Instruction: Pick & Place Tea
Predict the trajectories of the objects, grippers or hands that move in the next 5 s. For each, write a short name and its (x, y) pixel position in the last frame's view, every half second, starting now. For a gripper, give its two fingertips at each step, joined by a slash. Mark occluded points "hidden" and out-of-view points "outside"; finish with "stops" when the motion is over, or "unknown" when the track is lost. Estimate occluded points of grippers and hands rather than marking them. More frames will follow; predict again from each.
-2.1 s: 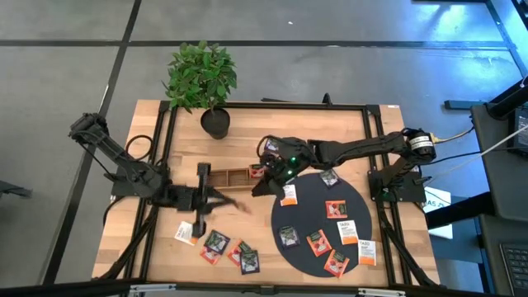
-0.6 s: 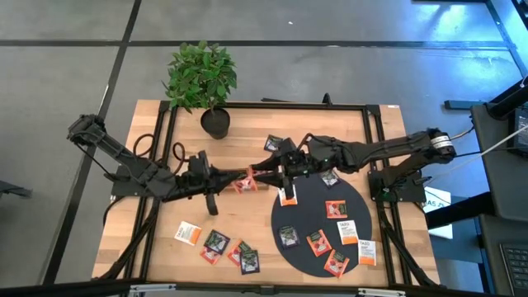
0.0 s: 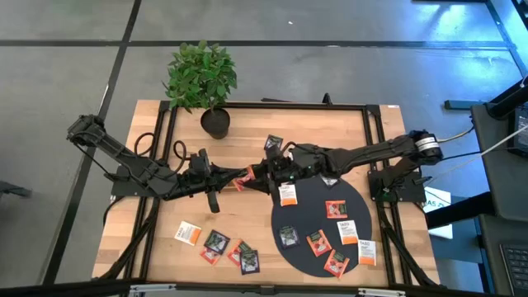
red tea bag: (243, 179) (243, 179) (243, 180) (245, 190) (244, 194) (242, 195) (240, 197) (243, 193) (252, 179) (257, 170) (257, 171)
robot's left gripper: (240, 171)/(240, 171) (241, 172)/(241, 172) (241, 172)/(241, 172) (242, 182)/(242, 182) (241, 191)/(241, 191) (241, 189)/(241, 189) (240, 190)/(240, 190) (237, 190)/(237, 194) (217, 190)/(217, 199) (223, 192)/(224, 201) (225, 193)/(226, 203)
robot's right gripper: (242, 184)/(243, 177) (243, 187)/(243, 183) (243, 187)/(243, 184) (243, 184)/(240, 171) (254, 185)/(252, 169) (248, 200)/(246, 185) (244, 195)/(243, 191) (247, 192)/(247, 192) (258, 167)/(258, 167) stops

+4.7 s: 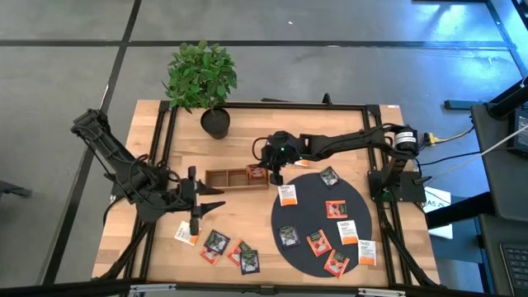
robot's right gripper: (258, 167)/(258, 166) (259, 168)/(259, 167) (259, 166)/(259, 160) (256, 160)/(256, 153) (257, 170)/(256, 164) (258, 167)/(257, 161) (256, 166)/(256, 165) (253, 162)/(254, 162) (261, 162)/(261, 162) stops

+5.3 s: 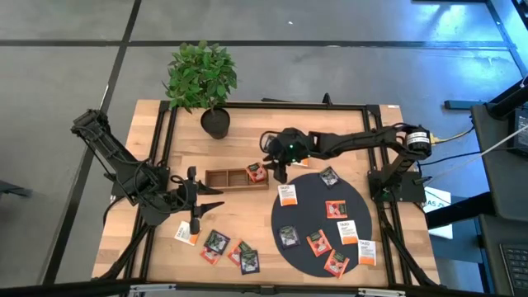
robot's right gripper: (262, 167)/(263, 160) (265, 169)/(266, 159) (260, 165)/(261, 158) (256, 165)/(258, 158) (258, 165)/(258, 162) (256, 164)/(256, 162) (256, 167)/(257, 163) stops

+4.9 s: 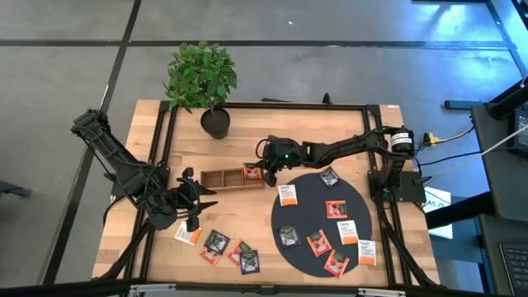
dark purple tea bag: (250, 262) (250, 262) (250, 262) (250, 262) (250, 262) (250, 262) (250, 262) (250, 260) (252, 258) (253, 255) (250, 242)
robot's left gripper: (217, 194)/(218, 202) (217, 193)/(218, 201) (218, 195)/(219, 203) (221, 200)/(222, 208) (237, 232)/(236, 237) (241, 265)/(241, 265) (248, 273)/(248, 273) (245, 265)/(245, 265) (248, 260)/(248, 260) stops
robot's right gripper: (255, 166)/(255, 166) (254, 170)/(255, 166) (241, 173)/(241, 165) (253, 207)/(251, 198) (258, 218)/(255, 209) (255, 243)/(254, 234) (255, 247)/(256, 239) (256, 254)/(258, 242) (258, 254)/(261, 246) (257, 250)/(259, 245) (256, 244)/(257, 244)

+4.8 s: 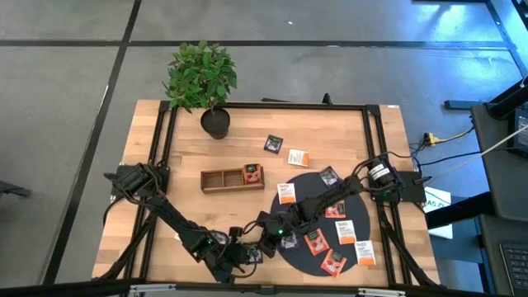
dark purple tea bag: (253, 253) (245, 225) (236, 197) (232, 177) (232, 173) (233, 177) stops
robot's left gripper: (250, 257)/(250, 257) (248, 256)/(248, 256) (239, 230)/(239, 231) (232, 214)/(232, 215) (233, 207)/(234, 208) (234, 207)/(234, 208) (236, 222)/(236, 223) (235, 251)/(235, 252) (232, 260)/(232, 261) (234, 258)/(234, 259) (238, 254)/(238, 254)
robot's right gripper: (256, 246)/(258, 244) (256, 240)/(256, 240) (241, 190)/(241, 190) (237, 168)/(237, 168) (237, 170)/(237, 170) (237, 171)/(237, 168) (239, 198)/(238, 193) (247, 235)/(247, 229) (247, 232)/(248, 227) (247, 235)/(250, 225) (250, 238)/(254, 230)

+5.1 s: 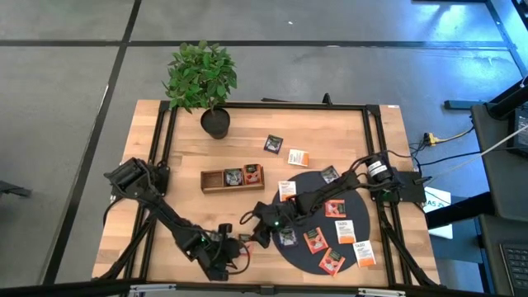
red tea bag: (243, 245) (246, 238) (246, 219) (247, 182) (251, 174) stops
dark purple tea bag: (217, 242) (217, 242) (217, 242) hidden (217, 242) (217, 242) (217, 242) (216, 242) (225, 242) (233, 241) (239, 240)
robot's left gripper: (239, 253)/(239, 253) (243, 247)/(243, 248) (241, 248)/(241, 249) (234, 232)/(234, 232) (236, 227)/(237, 227) (237, 226)/(237, 227) (226, 245)/(226, 245) (215, 243)/(215, 244) (221, 245)/(221, 246) (239, 237)/(239, 237) (234, 238)/(234, 238)
robot's right gripper: (250, 239)/(254, 231) (251, 237)/(253, 232) (251, 227)/(252, 227) (250, 171)/(250, 171) (255, 165)/(255, 165) (255, 170)/(256, 169) (251, 177)/(253, 170) (245, 214)/(245, 206) (246, 224)/(249, 218) (250, 232)/(254, 227) (250, 232)/(254, 228)

